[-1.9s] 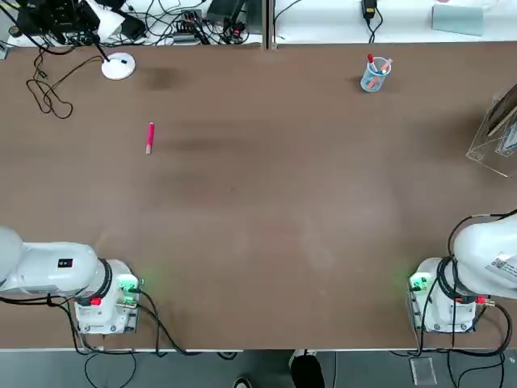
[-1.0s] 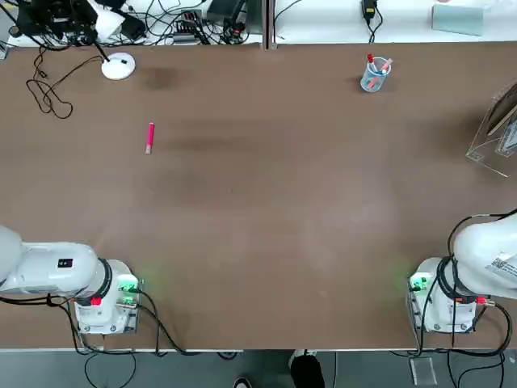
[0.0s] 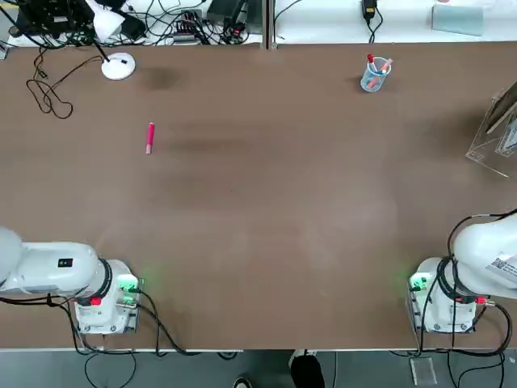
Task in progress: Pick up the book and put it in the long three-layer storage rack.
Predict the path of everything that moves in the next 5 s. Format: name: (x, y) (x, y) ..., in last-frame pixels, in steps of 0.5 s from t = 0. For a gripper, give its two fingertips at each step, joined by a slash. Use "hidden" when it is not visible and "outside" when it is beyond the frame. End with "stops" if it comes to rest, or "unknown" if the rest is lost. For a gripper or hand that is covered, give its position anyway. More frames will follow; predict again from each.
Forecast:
right gripper: outside outside outside outside outside outside (502, 91)/(515, 99) (504, 86)/(515, 93) (505, 79)/(515, 85) (504, 74)/(515, 79) (502, 70)/(515, 75)

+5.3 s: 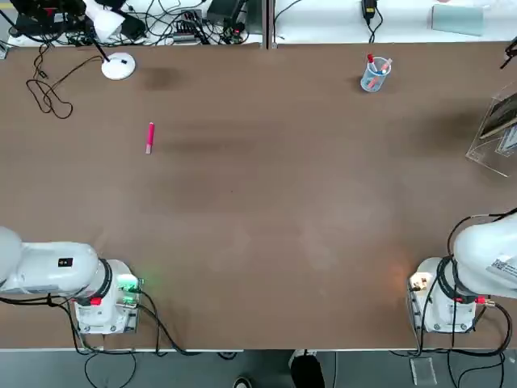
right gripper: (501, 68)/(515, 72) (486, 62)/(513, 64) (468, 55)/(496, 57) (453, 46)/(482, 45) (445, 40)/(476, 37) (438, 34)/(471, 29) (441, 23)/(477, 18) (453, 15)/(490, 10) (458, 15)/(496, 11) (461, 19)/(498, 15) (462, 22)/(499, 18)

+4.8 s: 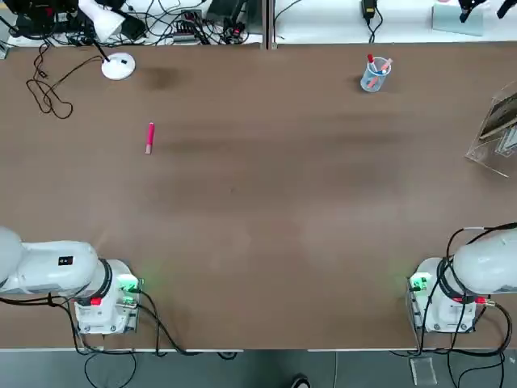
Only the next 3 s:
right gripper: (463, 22)/(499, 18) (462, 23)/(498, 19) (460, 23)/(496, 20) (457, 23)/(494, 21) (453, 23)/(490, 21) (446, 22)/(485, 20) (448, 23)/(487, 21)

